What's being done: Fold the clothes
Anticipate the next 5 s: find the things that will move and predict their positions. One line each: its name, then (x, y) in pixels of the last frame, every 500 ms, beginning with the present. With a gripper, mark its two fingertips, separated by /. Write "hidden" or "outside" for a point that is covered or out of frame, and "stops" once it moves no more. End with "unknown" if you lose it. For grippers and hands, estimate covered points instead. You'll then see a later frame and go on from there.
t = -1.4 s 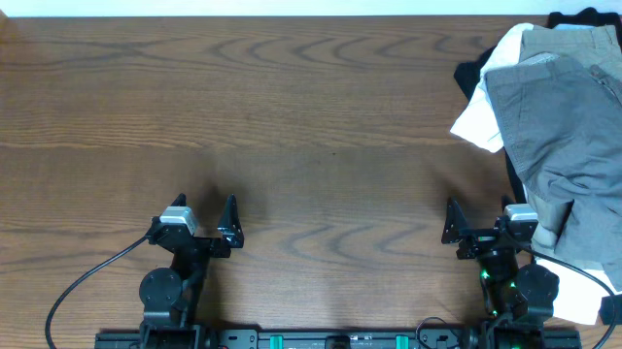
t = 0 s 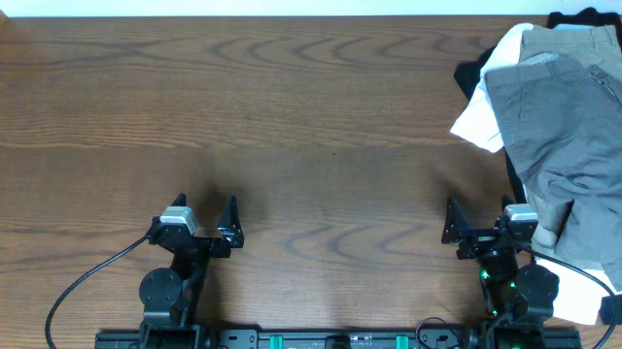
robot's left gripper: (187, 197)/(235, 201) (187, 197)/(235, 201) (187, 197)/(235, 201) (185, 198)/(233, 200) (185, 198)/(233, 200) (195, 200)/(241, 205) (197, 187)/(244, 189) (199, 178)/(245, 171) (210, 187)/(252, 172) (234, 175)/(270, 163) (242, 161)/(283, 154)
robot's right gripper: (450, 200)/(499, 197) (450, 200)/(499, 197) (450, 200)/(499, 197) (451, 199)/(500, 195) (451, 199)/(500, 195) (453, 196)/(503, 192) (455, 177)/(506, 172) (454, 144)/(505, 140) (442, 152)/(488, 150) (452, 119)/(501, 115) (486, 67)/(532, 69)

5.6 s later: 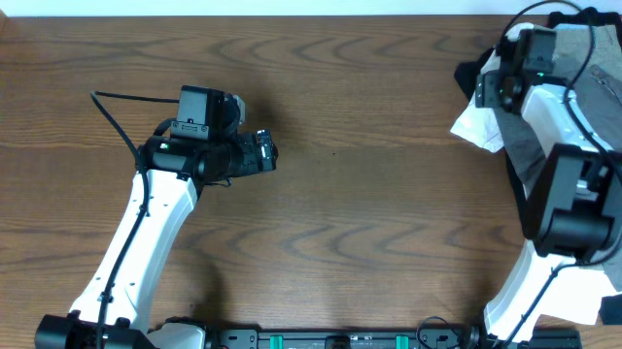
grey shorts: (570, 155) (570, 155) (570, 155) (570, 155) (570, 155) (570, 155) (573, 153) (506, 153) (439, 153) (410, 148) (410, 148)
robot's left gripper: (237, 160)/(279, 153) (236, 159)/(277, 153) (236, 159)/(277, 153) (236, 159)/(278, 152) (235, 158)/(277, 152) (233, 158)/(276, 151) (234, 139)/(277, 132) (177, 125)/(218, 110) (145, 145)/(186, 125) (146, 147)/(188, 128) (213, 129)/(250, 120)
robot's right gripper: (481, 90)/(518, 88) (483, 91)/(518, 88) (483, 89)/(516, 87) (496, 80)/(531, 80) (493, 80)/(526, 81) (490, 89)/(510, 89) (516, 72)/(516, 72) (471, 23)/(471, 23) (292, 54)/(292, 54) (255, 114)/(295, 90) (375, 124)/(430, 113)

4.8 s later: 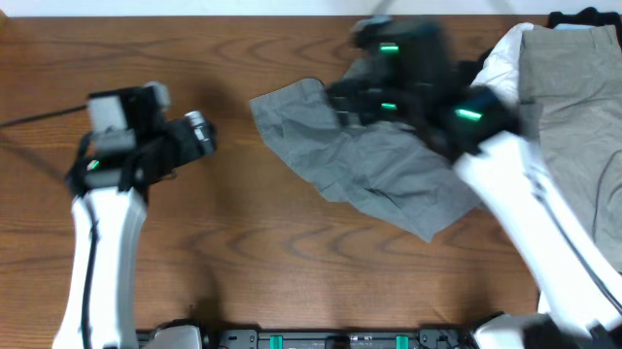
grey shorts: (410, 148) (410, 148) (410, 148) (410, 148) (410, 148) (409, 148) (408, 146) (406, 145) (366, 135) (335, 137) (332, 147)
robot's left gripper: (178, 142)/(218, 127) (247, 126)/(282, 121) (238, 126)/(275, 118) (248, 122)/(278, 111) (267, 116)/(268, 116) (258, 116)/(259, 116) (258, 117)/(259, 117) (258, 118)/(258, 118) (212, 102)/(212, 102) (180, 98)/(181, 97) (188, 128)/(189, 128)
robot's right gripper: (330, 96)/(381, 79) (393, 153)/(448, 146) (393, 184)/(442, 183) (396, 184)/(440, 184) (399, 184)/(441, 185) (395, 221)/(430, 223) (408, 236)/(433, 244) (420, 222)/(422, 223) (442, 173)/(442, 173) (467, 136)/(467, 136) (428, 137)/(428, 137)

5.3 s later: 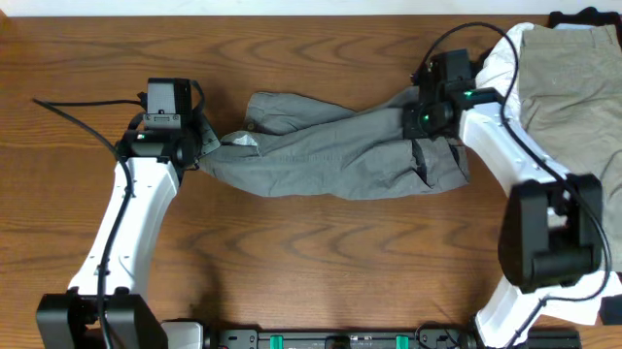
grey shorts: (335, 150) (335, 150) (336, 142) (337, 133) (328, 130) (296, 172) (304, 205) (311, 175) (301, 153) (296, 148) (295, 151)
robot's left gripper: (196, 139)/(197, 138) (196, 138)/(197, 138) (196, 138)/(197, 138) (192, 121)/(193, 121) (159, 85)/(160, 85) (96, 142)/(97, 141) (91, 153)/(93, 153) (166, 72)/(167, 72) (197, 44)/(198, 43) (180, 48)/(208, 35) (156, 76)/(203, 57)
robot's right gripper: (408, 125)/(409, 125) (390, 132)/(412, 134) (382, 138)/(398, 139) (413, 124)/(413, 124) (474, 75)/(474, 75) (517, 119)/(517, 119) (543, 132)/(543, 132) (479, 44)/(479, 44) (434, 15)/(434, 15) (398, 8)/(420, 7) (399, 37)/(444, 40)

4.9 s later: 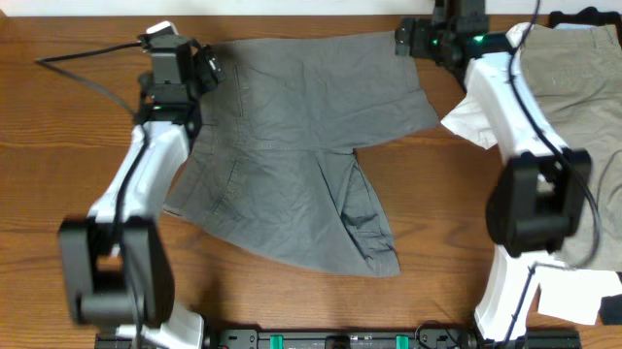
grey shorts: (295, 151) (295, 151) (295, 151) (295, 151) (301, 152) (331, 158) (337, 160) (338, 161) stops
robot's left gripper: (163, 71)/(207, 53) (159, 140)/(207, 119) (166, 155)/(211, 132) (166, 157)/(212, 134) (166, 157)/(212, 134) (166, 156)/(212, 133) (187, 158)/(229, 143) (239, 169)/(247, 167) (267, 165)/(268, 164) stops
robot's right gripper: (397, 33)/(439, 37) (399, 90)/(436, 89) (364, 163)/(383, 159) (348, 180)/(359, 177) (364, 181)/(364, 181) (409, 163)/(409, 163) (415, 172)/(415, 172) (415, 172)/(415, 172) (415, 172)/(415, 172) (434, 173)/(434, 173) (474, 176)/(478, 178)

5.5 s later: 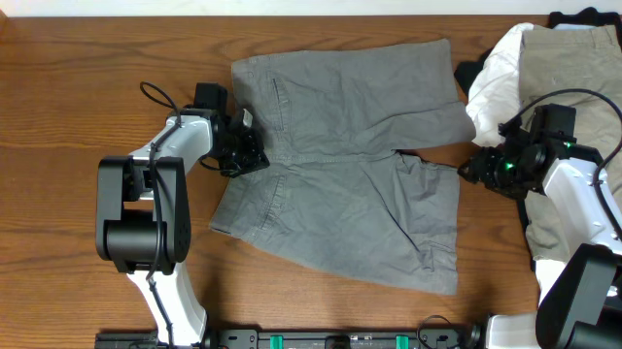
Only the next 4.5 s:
grey shorts: (345, 164) (345, 164) (345, 164) (345, 163) (346, 161) (315, 171) (307, 174) stops
robot's left gripper: (267, 166)/(267, 165) (267, 166)/(267, 165) (267, 166)/(267, 165) (267, 166)/(267, 165) (266, 166)/(268, 165) (211, 189)/(252, 172) (174, 211)/(224, 190) (169, 256)/(219, 233) (173, 249)/(219, 227) (177, 251)/(221, 233)
robot's right gripper: (459, 170)/(484, 181) (452, 167)/(479, 173) (444, 168)/(455, 170) (470, 169)/(470, 169) (475, 164)/(487, 168) (486, 131)/(528, 145) (459, 184)/(504, 197) (388, 245)/(429, 244) (372, 272)/(415, 271) (376, 268)/(421, 274)

